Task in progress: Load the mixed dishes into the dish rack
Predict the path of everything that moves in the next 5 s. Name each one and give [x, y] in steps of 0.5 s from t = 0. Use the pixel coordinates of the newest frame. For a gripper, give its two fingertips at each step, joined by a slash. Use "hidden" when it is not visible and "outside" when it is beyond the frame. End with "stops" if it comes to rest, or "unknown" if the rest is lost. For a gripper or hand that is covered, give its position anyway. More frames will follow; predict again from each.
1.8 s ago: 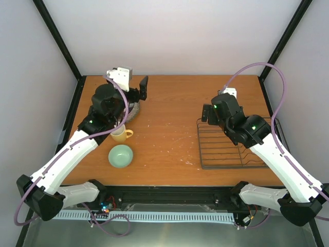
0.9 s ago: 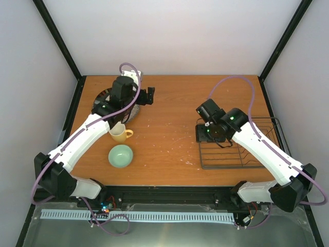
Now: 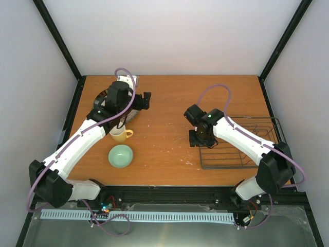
dark wire dish rack: [241, 144] [241, 144] [238, 142] [225, 137] [204, 132] [195, 130] [194, 131] [193, 131] [193, 131] [193, 131] [192, 127]
robot's left gripper: [129, 91]/[150, 94] [129, 92]/[149, 94] [128, 93]/[148, 95] [128, 93]/[148, 96] [123, 92]/[144, 94] [117, 93]/[138, 95] [111, 90]/[133, 91] [108, 88]/[131, 87] stops
robot's right gripper: [193, 144]/[203, 144] [192, 143]/[201, 143] [186, 141]/[197, 141] [173, 129]/[184, 128] [150, 126]/[160, 123] [144, 131]/[153, 128] [141, 129]/[154, 125] [178, 121]/[187, 120] [178, 123]/[186, 122] [179, 119]/[187, 117] [176, 115]/[184, 113]

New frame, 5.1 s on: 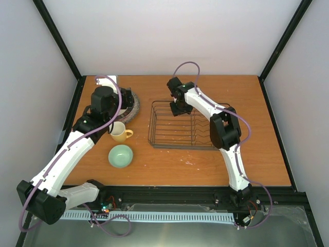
yellow mug: [119, 132] [119, 132] [119, 132] [119, 132] [119, 132] [119, 132] [119, 132] [119, 132] [119, 133] [119, 133] [119, 120]
robot's left gripper: [107, 89]/[129, 89] [98, 91]/[118, 90] [96, 102]/[110, 99] [99, 118]/[109, 116] [103, 125]/[109, 123] [105, 121]/[113, 120] [101, 120]/[110, 119] [102, 128]/[112, 130] [106, 130]/[114, 131] [112, 130]/[112, 130] [106, 115]/[107, 115]
robot's right gripper: [176, 115]/[184, 112] [172, 116]/[180, 113] [169, 117]/[177, 114] [176, 98]/[188, 95] [179, 105]/[191, 101] [178, 104]/[191, 101] [177, 102]/[190, 99] [174, 102]/[187, 98] [174, 102]/[187, 98] [174, 102]/[187, 98] [172, 100]/[185, 97]

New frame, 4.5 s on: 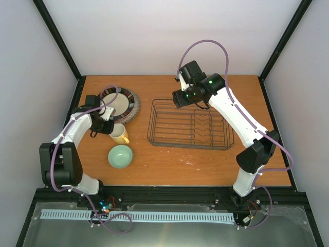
yellow mug: [119, 134] [119, 121] [120, 107] [121, 94] [121, 94] [122, 94] [121, 93] [127, 92] [155, 85] [172, 99] [170, 111]
robot's left gripper: [112, 130]/[112, 130] [107, 117]/[108, 118] [103, 90]/[104, 91] [105, 92]/[106, 92] [105, 90]/[106, 91] [107, 93]/[108, 93] [107, 91]/[108, 91] [104, 89]/[111, 92] [89, 85]/[102, 87] [87, 93]/[100, 94] [87, 98]/[100, 98]
robot's right gripper: [174, 102]/[187, 98] [173, 101]/[185, 97] [152, 107]/[157, 109] [145, 97]/[145, 102] [139, 99]/[140, 104] [132, 100]/[133, 103] [131, 103]/[131, 104] [135, 101]/[136, 102] [162, 90]/[164, 90] [186, 107]/[188, 106] [176, 117]/[177, 116]

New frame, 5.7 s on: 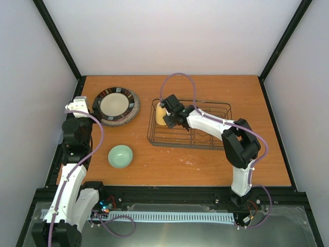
robot's left gripper: [83, 99]/[96, 98] [82, 100]/[97, 99] [89, 101]/[103, 101] [84, 105]/[98, 103] [91, 108]/[100, 107] [104, 117]/[113, 121] [108, 138]/[116, 143] [107, 148]/[113, 153] [107, 152]/[113, 157] [109, 148]/[114, 152] [111, 148]/[115, 151]
robot's right gripper: [170, 118]/[172, 117] [171, 119]/[172, 117] [172, 124]/[177, 121] [171, 117]/[180, 112] [156, 115]/[166, 108] [148, 140]/[157, 130] [156, 137]/[166, 127] [160, 137]/[169, 127] [161, 135]/[170, 125] [162, 133]/[172, 124] [165, 131]/[174, 122]

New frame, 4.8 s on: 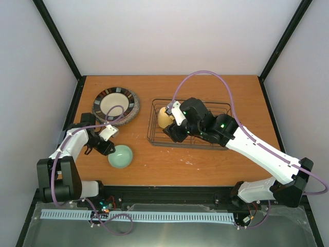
pale green bowl: [120, 156] [122, 156] [123, 155] [124, 146] [126, 138] [125, 130] [122, 119] [126, 111] [136, 106] [143, 105] [144, 107]
robot's left gripper: [110, 148]/[115, 151] [114, 149]/[115, 149] [116, 148]/[117, 149] [115, 139]/[116, 139] [117, 132]/[118, 133] [116, 123]/[116, 123] [108, 111]/[109, 112] [115, 108]/[116, 109] [128, 107]/[129, 108] [139, 112]/[140, 112] [148, 116]/[148, 116]
robot's right gripper: [164, 131]/[174, 122] [165, 131]/[175, 122] [165, 131]/[175, 122] [165, 132]/[175, 123] [163, 134]/[173, 125] [159, 133]/[169, 125] [148, 130]/[153, 129] [142, 119]/[143, 127] [142, 105]/[141, 118] [146, 97]/[142, 108] [144, 99]/[143, 102]

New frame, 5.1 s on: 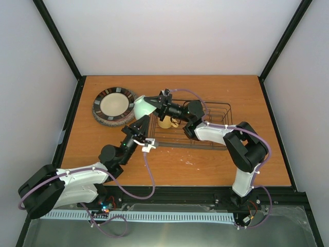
pale green bowl: [144, 107] [159, 92] [169, 100] [170, 115] [164, 129] [163, 127] [165, 132] [165, 133] [168, 134] [167, 129] [167, 123]
robot's left gripper: [148, 116]/[148, 116] [139, 113]/[141, 114] [107, 109]/[108, 109] [107, 112]/[108, 112] [108, 114]/[109, 114] [108, 115]/[109, 115] [110, 115]/[111, 115] [111, 116]/[111, 116] [111, 116]/[111, 116] [114, 117]/[114, 117] [128, 110]/[140, 117]
robot's right gripper: [144, 99]/[143, 101] [160, 85]/[159, 87] [168, 93]/[167, 96] [168, 110]/[168, 112] [160, 125]/[160, 127] [158, 124]/[159, 126] [160, 132]/[161, 133] [161, 134]/[162, 135] [163, 136]/[164, 137] [163, 135]/[164, 136] [161, 121]/[162, 122]

